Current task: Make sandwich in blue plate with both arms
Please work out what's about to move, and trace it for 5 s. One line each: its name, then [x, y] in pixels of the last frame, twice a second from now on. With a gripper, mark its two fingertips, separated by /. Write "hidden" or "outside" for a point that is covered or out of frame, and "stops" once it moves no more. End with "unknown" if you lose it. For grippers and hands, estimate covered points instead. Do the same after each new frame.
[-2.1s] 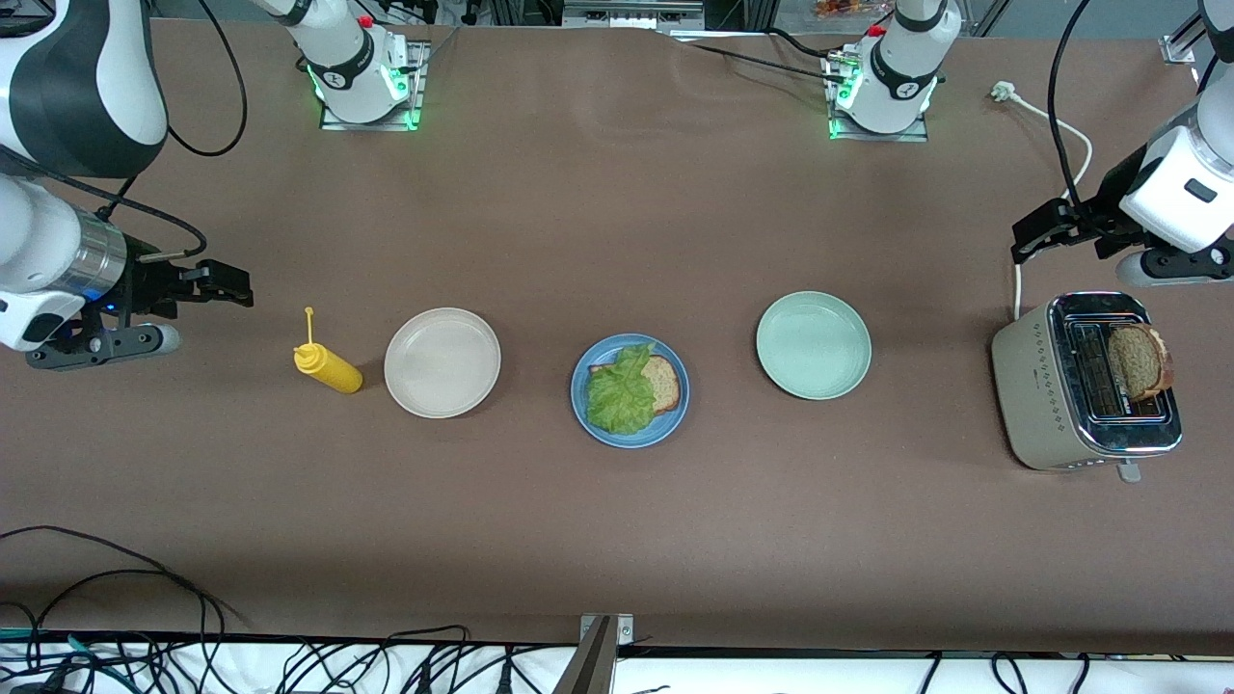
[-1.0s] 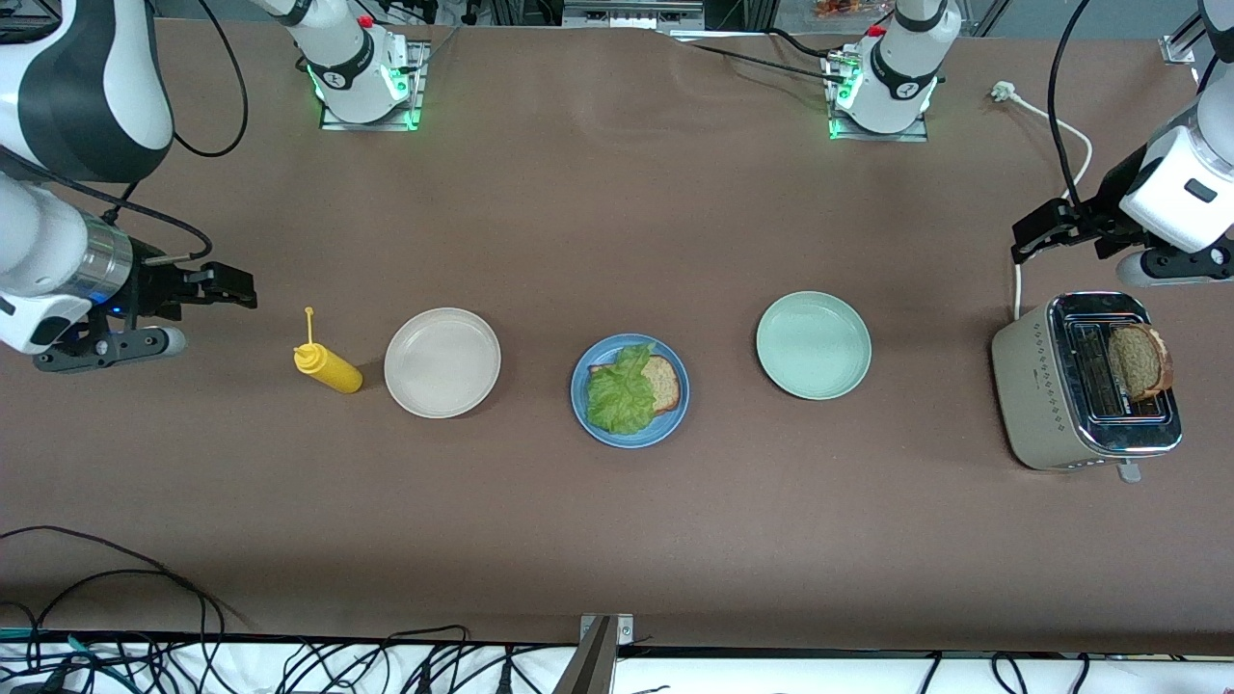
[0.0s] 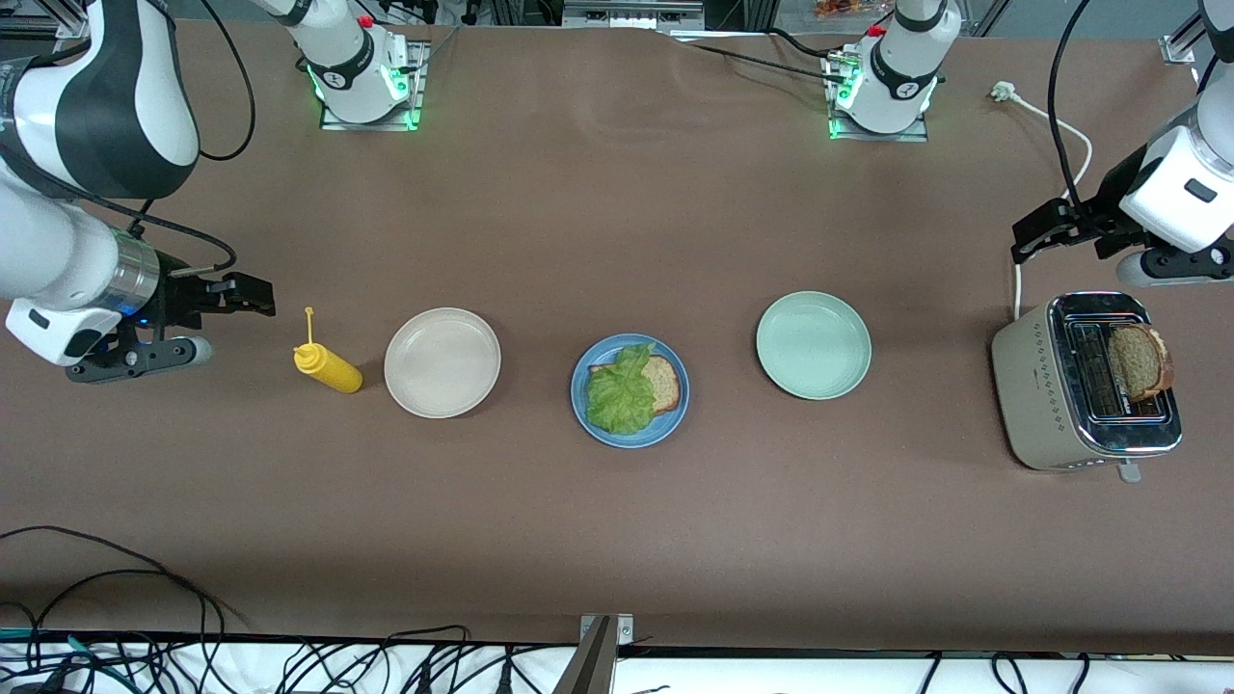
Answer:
robot's right gripper: [200, 321]/[267, 309] [198, 321]/[266, 309] [197, 321]/[265, 309] [191, 321]/[259, 310] [185, 321]/[254, 311] [193, 323]/[259, 309] [209, 340]/[262, 301] [213, 374]/[242, 322] [254, 400]/[269, 346] [273, 405]/[278, 349] [287, 407]/[286, 354]

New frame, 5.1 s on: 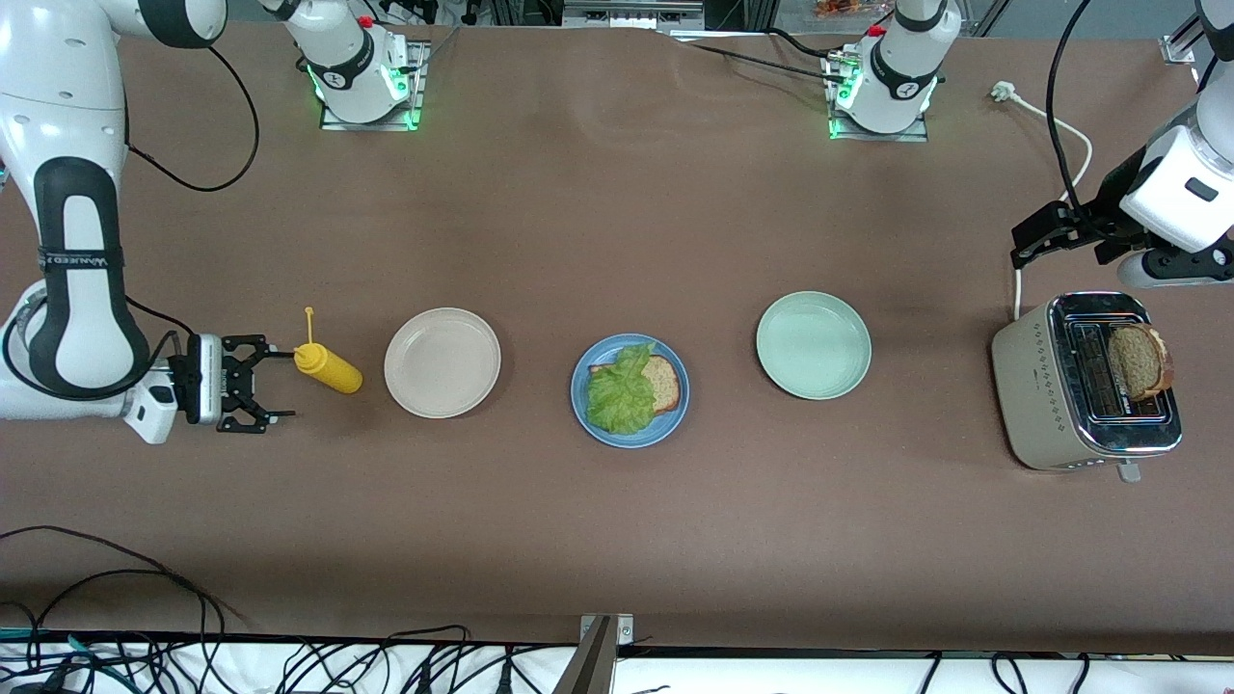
yellow mustard bottle: [328, 366] [330, 367] [332, 370] [332, 370] [335, 371] [368, 383] [411, 387] [488, 374] [538, 361] [545, 350] [547, 354]
robot's right gripper: [291, 410]/[291, 357] [328, 418]/[327, 368] [341, 415]/[341, 366] [356, 401]/[355, 355] [362, 392]/[361, 368] [378, 403]/[379, 378] [408, 384]/[412, 367] [465, 365]/[473, 349] [495, 352]/[504, 338] [512, 355]/[518, 341] [511, 361]/[516, 349]

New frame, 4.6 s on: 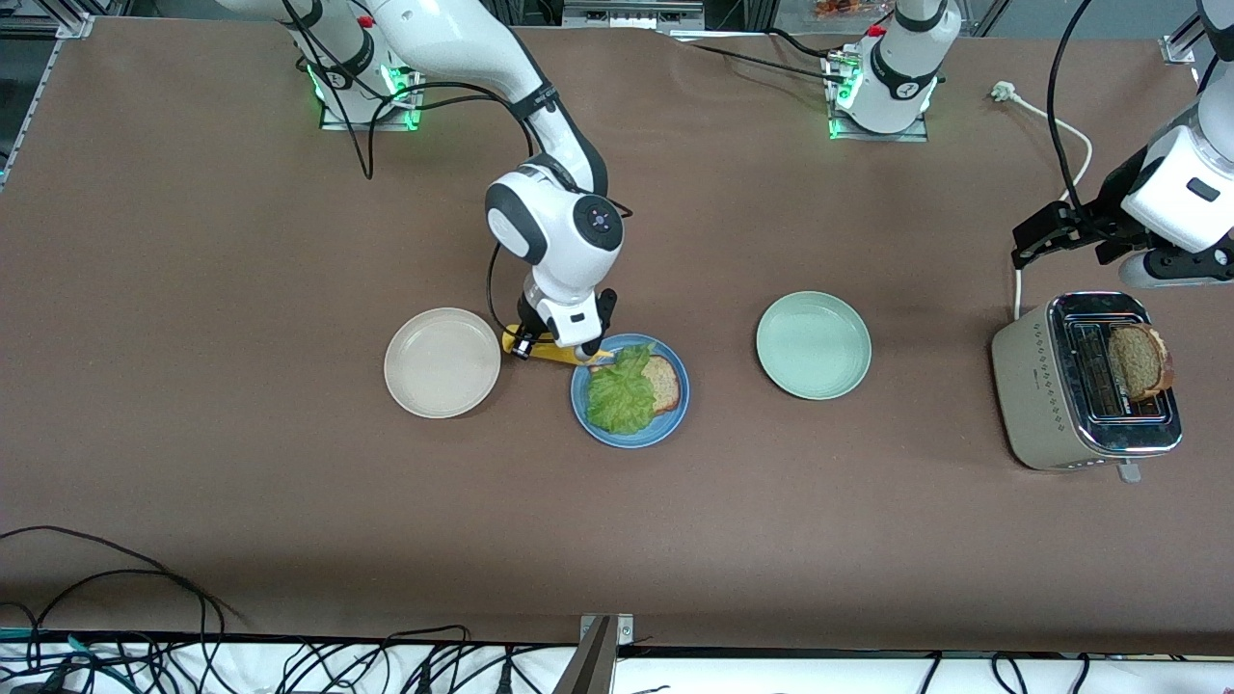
yellow mustard bottle: [546, 349] [547, 354] [536, 365] [524, 372] [512, 365] [462, 360] [408, 360] [355, 360] [310, 361] [321, 368] [331, 374]
robot's left gripper: [1018, 260]/[1095, 256] [1018, 260]/[1095, 256] [1018, 260]/[1096, 256] [1019, 260]/[1096, 256] [1022, 263]/[1099, 259] [1031, 274]/[1108, 268] [1081, 302]/[1154, 291] [1111, 324]/[1181, 313] [1149, 340]/[1220, 328] [1195, 343]/outside [1192, 347]/outside
robot's right gripper: [514, 354]/[520, 341] [511, 363]/[516, 350] [500, 377]/[504, 364] [490, 383]/[496, 370] [468, 368]/[478, 353] [421, 361]/[430, 344] [333, 362]/[336, 343] [326, 370]/[325, 352] [334, 378]/[332, 361] [352, 387]/[349, 371] [357, 392]/[355, 377]

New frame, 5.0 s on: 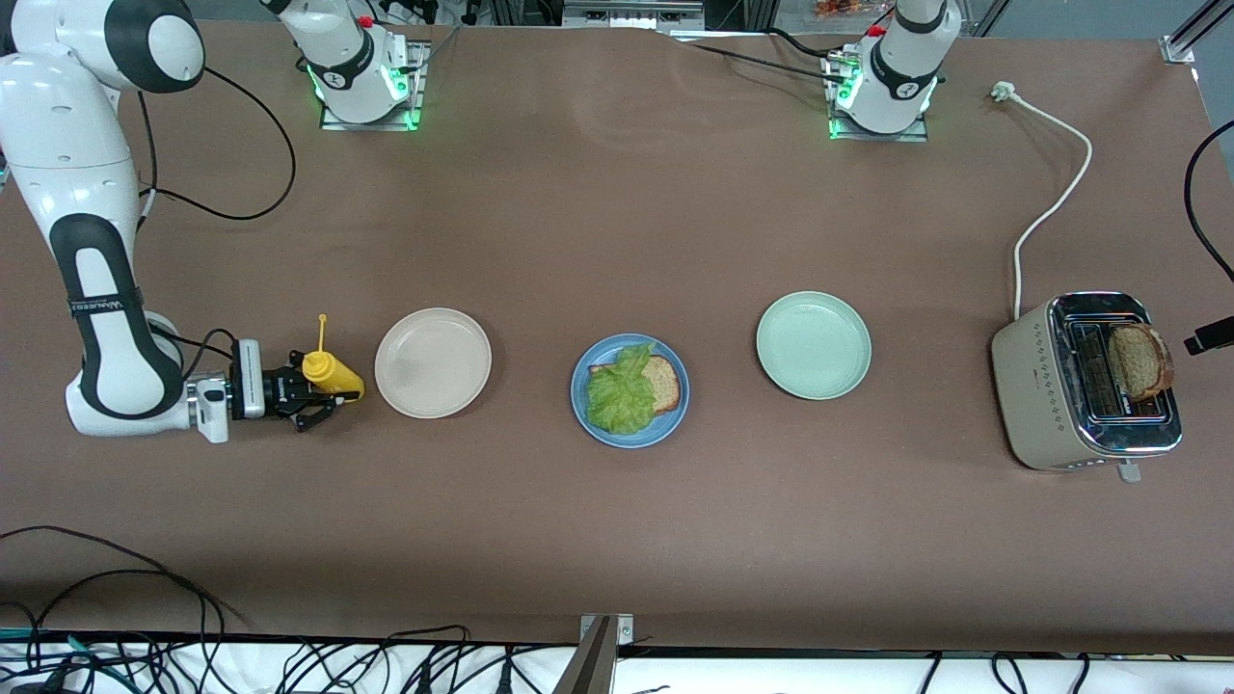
toasted bread slice: [1136, 362] [1136, 362] [1136, 362] [1136, 362] [1136, 362] [1140, 363] [1152, 364] [1164, 366] [1097, 365] [989, 363] [881, 361]
robot's left gripper: [1192, 347]/outside [1176, 354]/outside [1160, 361]/[1220, 349] [1131, 366]/[1188, 358] [1130, 366]/[1159, 362] [1144, 365]/[1153, 364] [1177, 374]/[1185, 373] [1204, 364]/[1212, 364] [1141, 354]/[1149, 355] [1036, 359]/[1043, 361] [891, 359]/[897, 360]
robot's right gripper: [358, 392]/[356, 377] [364, 399]/[361, 376] [347, 420]/[343, 372] [294, 423]/[289, 375] [251, 425]/[257, 368] [230, 413]/[258, 359] [225, 379]/[277, 343] [195, 331]/[259, 315] [163, 297]/[233, 284] [147, 293]/[220, 283] [126, 278]/[206, 272]

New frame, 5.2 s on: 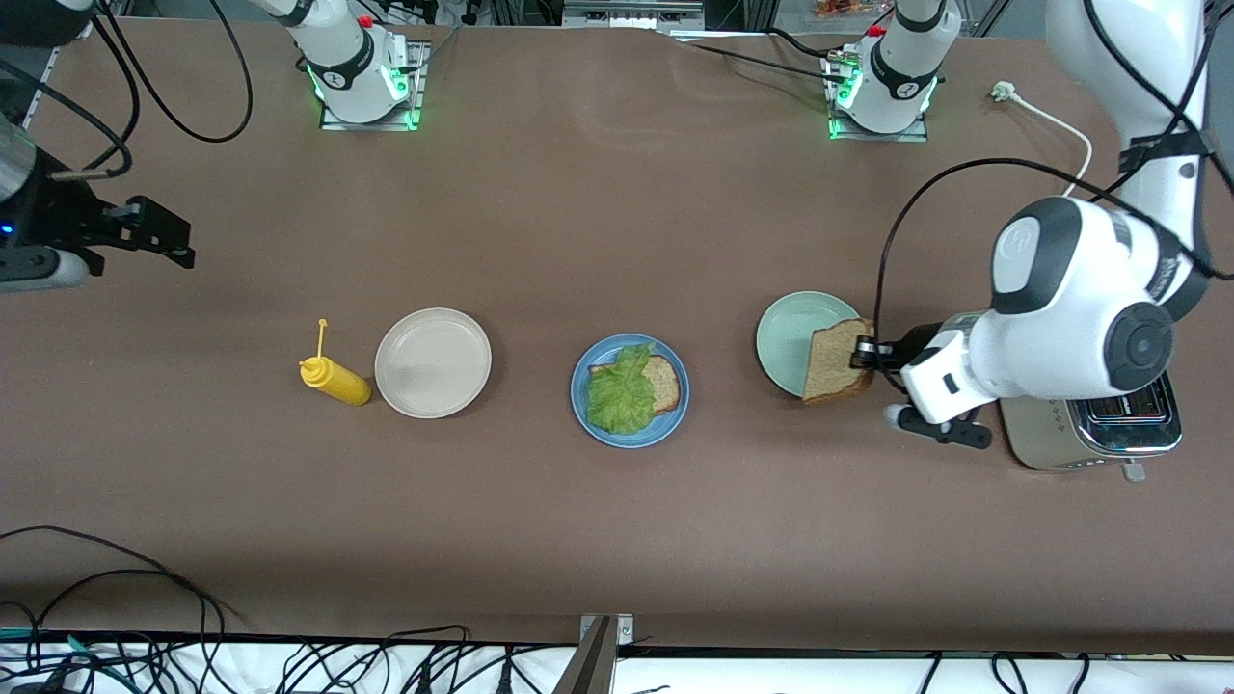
toasted bread slice: [839, 360] [755, 364] [679, 367] [638, 371] [631, 376] [640, 378] [651, 381] [660, 384] stops
robot's left gripper: [851, 359]/[857, 361] [767, 365]/[772, 366] [687, 365]/[693, 366] [645, 371]/[650, 372] [636, 376]/[642, 377] [635, 385]/[666, 390] [647, 388]/[696, 400] [672, 384]/[724, 397] [747, 362]/[808, 374] [830, 341]/[899, 349] [923, 320]/[997, 322]
robot's right gripper: [103, 268]/[186, 262] [96, 272]/[179, 267] [102, 278]/[184, 273] [84, 278]/[167, 273] stops

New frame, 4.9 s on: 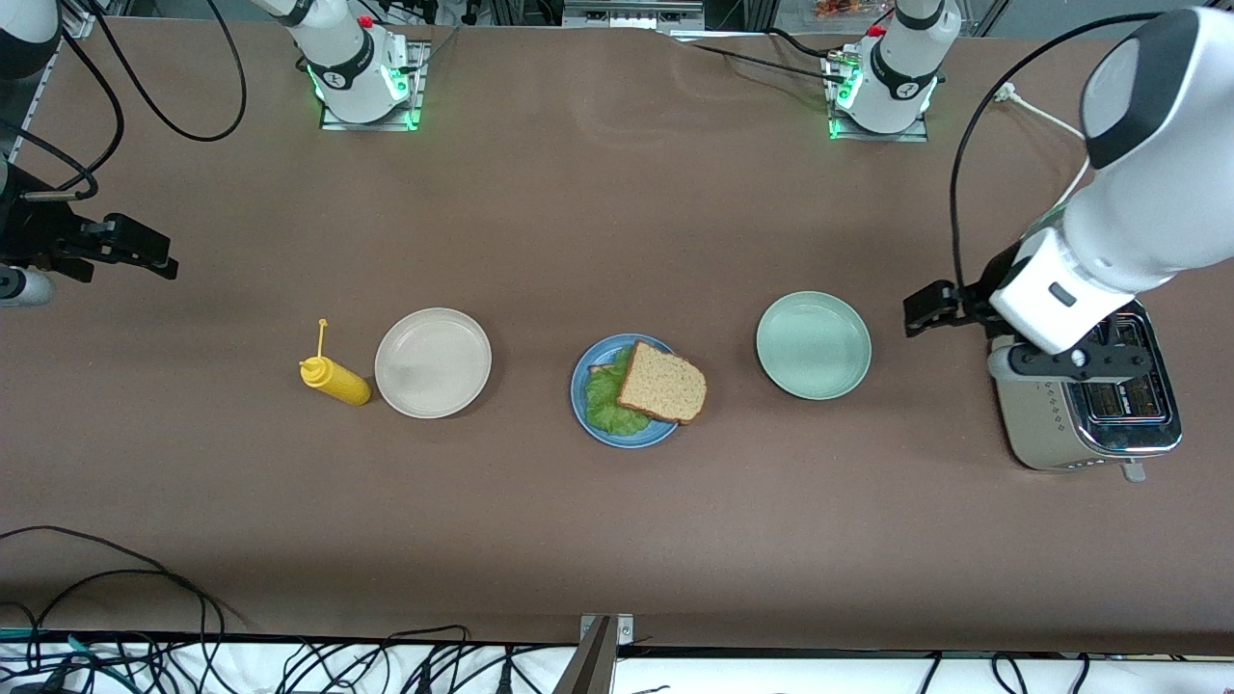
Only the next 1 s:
robot's left gripper: [911, 326]/[985, 329] [985, 289]/[1063, 294] [1029, 243]/[1109, 249]

